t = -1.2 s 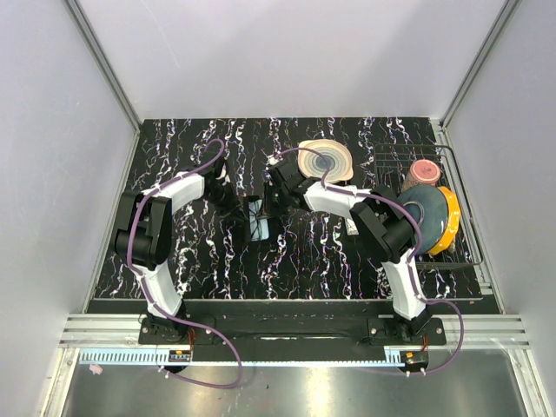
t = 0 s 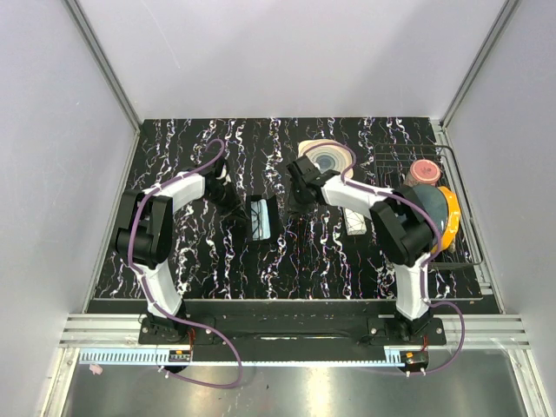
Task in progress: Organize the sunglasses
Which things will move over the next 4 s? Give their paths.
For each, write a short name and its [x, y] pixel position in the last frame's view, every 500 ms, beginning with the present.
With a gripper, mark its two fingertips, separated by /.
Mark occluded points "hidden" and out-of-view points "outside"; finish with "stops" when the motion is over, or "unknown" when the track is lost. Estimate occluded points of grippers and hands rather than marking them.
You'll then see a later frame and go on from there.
black folding glasses case: [262, 219] [260, 219] [255, 219] [254, 220] [254, 220] [256, 221] [277, 225] [321, 222] [321, 222]
left gripper: [244, 219]/[247, 216] [244, 219]/[246, 216] [242, 218]/[244, 215] [217, 216]/[225, 211] [205, 221]/[212, 216] [201, 223]/[208, 218] [204, 225]/[211, 220] [204, 226]/[213, 218] [195, 223]/[212, 203]
right gripper: [293, 214]/[299, 214] [276, 214]/[282, 214] [258, 209]/[264, 210] [251, 214]/[264, 214] [248, 216]/[269, 215] [243, 224]/[269, 220] [266, 228]/[290, 224] [309, 227]/[336, 224] [310, 217]/[338, 215]

